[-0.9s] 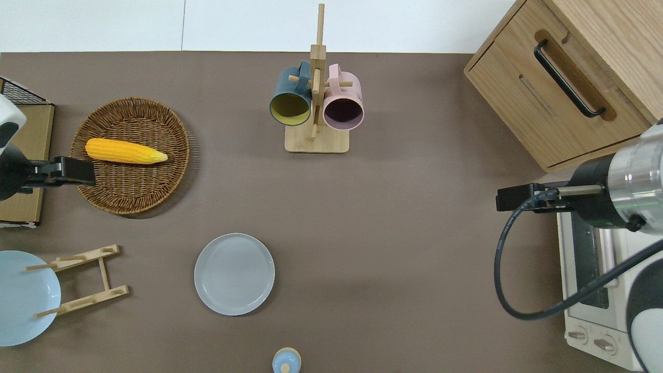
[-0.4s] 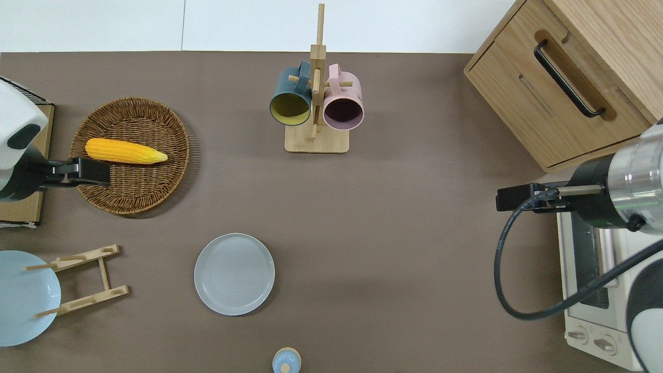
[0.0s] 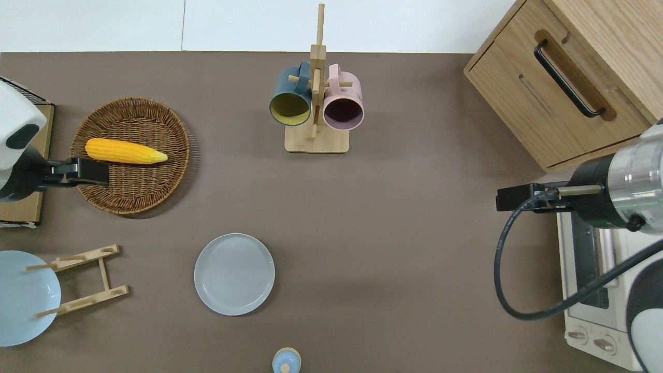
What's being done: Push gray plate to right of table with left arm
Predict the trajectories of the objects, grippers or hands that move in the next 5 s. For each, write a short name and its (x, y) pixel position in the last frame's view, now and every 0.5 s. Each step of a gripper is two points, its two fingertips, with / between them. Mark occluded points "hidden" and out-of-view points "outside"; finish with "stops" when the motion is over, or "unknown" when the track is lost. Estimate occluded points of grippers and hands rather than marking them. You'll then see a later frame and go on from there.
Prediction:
gray plate: (234, 274) (234, 274) (234, 274) (234, 274) (234, 274) (234, 274) (234, 274) (234, 274) (234, 274) (239, 273) (248, 272)
robot's left gripper: (105, 180)/(47, 185) (105, 180)/(47, 185) (106, 180)/(47, 185) (120, 184)/(65, 189) (138, 190)/(89, 194) (152, 199)/(107, 203) (172, 225)/(131, 229) (189, 252)/(154, 258) (203, 263)/(169, 269) (209, 271)/(181, 275) (205, 276)/(191, 277)

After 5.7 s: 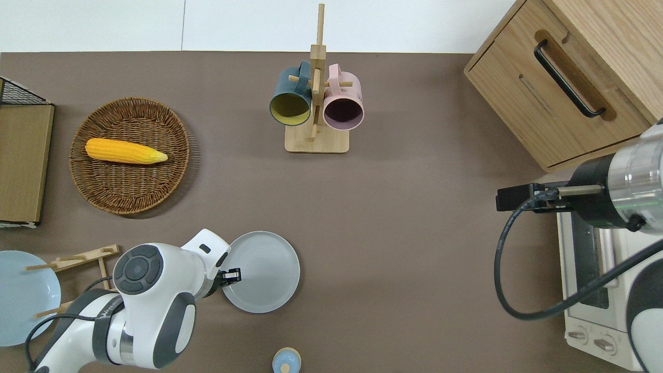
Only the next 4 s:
gray plate: (260, 271) (294, 272) (329, 273) (363, 274) (398, 274) (415, 274) stops
robot's left gripper: (227, 281)/(221, 282) (265, 288)/(263, 289) (292, 292)/(291, 293) (326, 286)/(325, 286) (362, 284)/(361, 284) (382, 281)/(374, 283) (392, 275)/(356, 285) (323, 252)/(282, 265) (203, 225)/(156, 234)

